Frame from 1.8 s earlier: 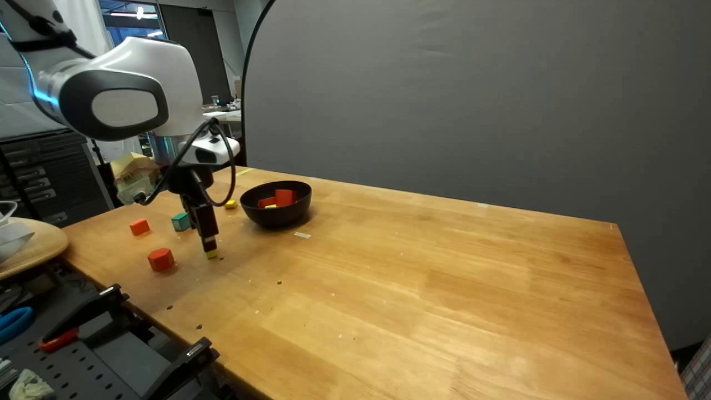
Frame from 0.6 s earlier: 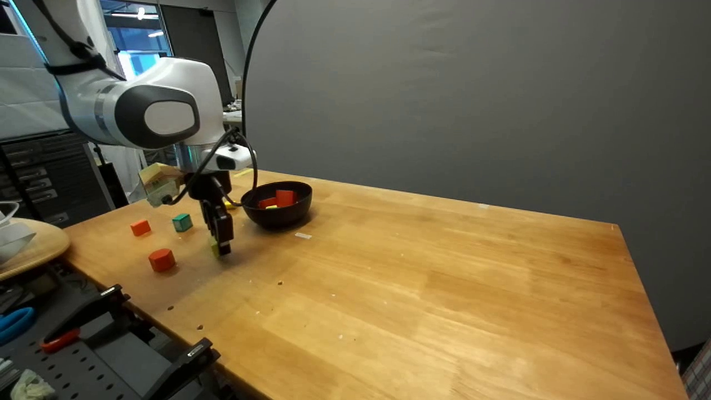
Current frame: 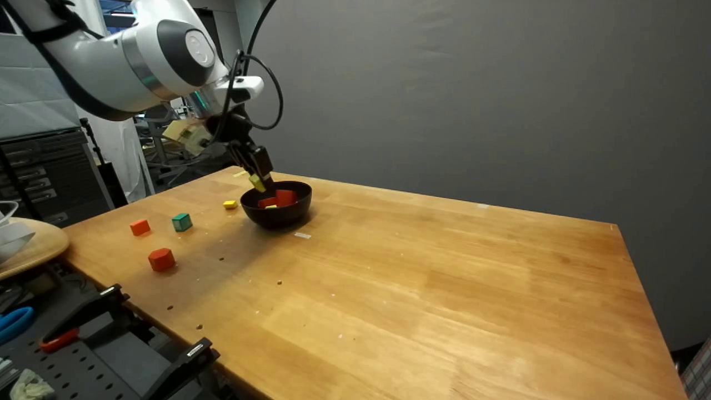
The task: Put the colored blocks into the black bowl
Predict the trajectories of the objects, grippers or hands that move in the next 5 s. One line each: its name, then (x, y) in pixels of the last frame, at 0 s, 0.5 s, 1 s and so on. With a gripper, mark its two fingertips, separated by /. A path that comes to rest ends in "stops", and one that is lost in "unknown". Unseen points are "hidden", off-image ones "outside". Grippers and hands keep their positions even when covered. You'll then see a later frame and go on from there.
long yellow block: (258, 183) (267, 191) (274, 197) (274, 197) (274, 197) (275, 196) (280, 196) stops
small yellow block: (230, 204) (230, 204) (230, 204) (230, 204) (230, 204) (231, 204) (237, 201) (252, 188) (266, 174) hidden hidden
gripper: (270, 187)/(260, 183) (280, 183)/(270, 180) (285, 180)/(266, 177) (257, 170)/(233, 170) (235, 196)/(207, 197) (255, 200)/(226, 204) (242, 205)/(230, 207) (248, 187)/(238, 189) (279, 161)/(270, 163) (282, 177)/(262, 180) (265, 185)/(234, 189)

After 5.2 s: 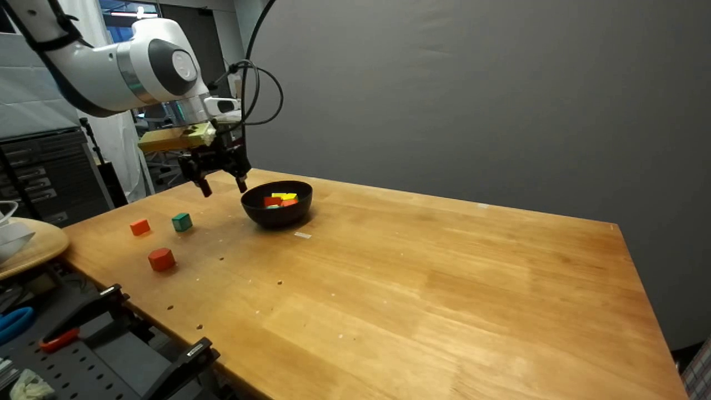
green cube: (182, 222) (182, 222) (182, 222) (183, 221) (192, 207) (248, 178) (297, 191) (303, 199) stops
gripper: (245, 191)/(212, 195) (202, 205)/(164, 206) (200, 218)/(163, 214) (198, 219)/(180, 217) (203, 202)/(192, 202) (245, 164)/(235, 165) (306, 157)/(291, 159) (303, 159)/(283, 161) (278, 166)/(250, 169) (225, 161)/(195, 164) (151, 217)/(114, 219)

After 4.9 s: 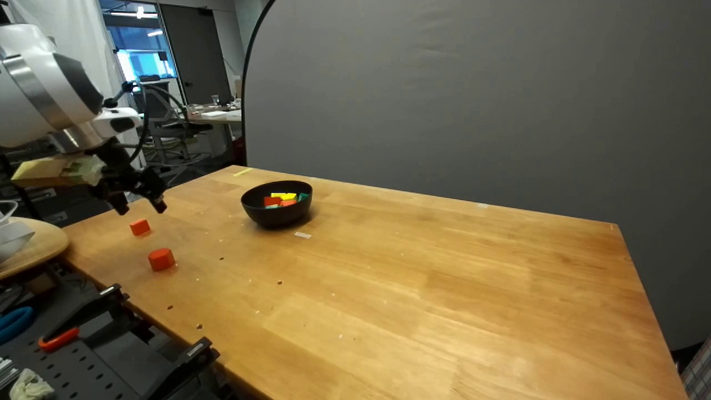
orange block: (140, 228) (140, 228) (140, 228) (140, 228) (136, 229) (140, 224) (186, 193) (252, 154) (283, 164) (287, 184) (290, 196)
gripper: (161, 210)/(125, 212) (131, 221)/(88, 224) (146, 223)/(103, 223) (156, 220)/(115, 220) (141, 221)/(121, 221) (141, 220)/(132, 221) (179, 178)/(171, 179) (264, 144)/(257, 145) (289, 156)/(283, 157) (290, 157)/(277, 159) (285, 173)/(259, 179)

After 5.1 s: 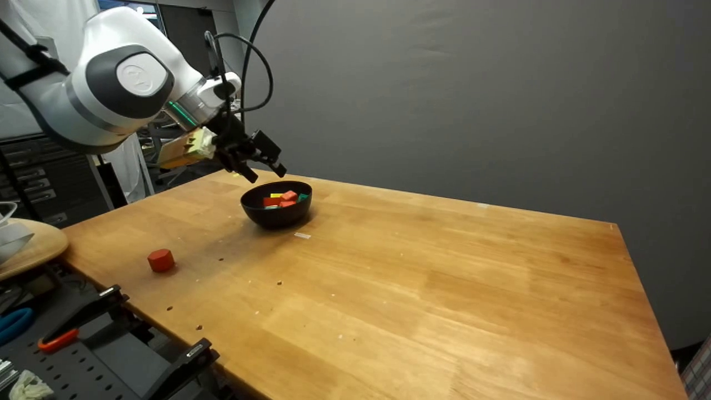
gripper: (283, 173)/(256, 180) (255, 165)/(229, 173) (244, 163)/(216, 170) (223, 163)/(192, 163) (198, 181)/(168, 180) (187, 202)/(153, 204) (198, 199)/(165, 198) (194, 203)/(161, 200) (182, 219)/(148, 216) (171, 228)/(138, 222) (165, 234)/(135, 223)

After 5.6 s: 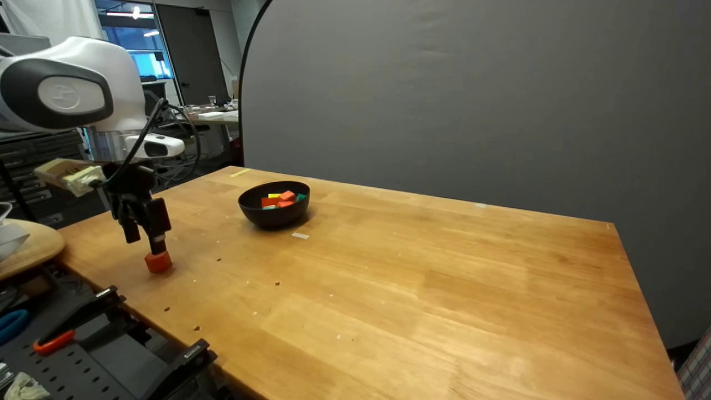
red cylinder block: (159, 261) (159, 261) (169, 256) (181, 249) (184, 248) (183, 247) (203, 230) (233, 204) (264, 179) (275, 188) (276, 190)
gripper: (164, 250)/(139, 240) (160, 273)/(145, 268) (163, 266)/(160, 266) (173, 245)/(170, 244) (184, 238)/(169, 234) (192, 250)/(176, 245) (181, 243)/(172, 240) (216, 178)/(206, 177) (270, 180)/(260, 178) (287, 169)/(265, 168) (272, 106)/(244, 109)

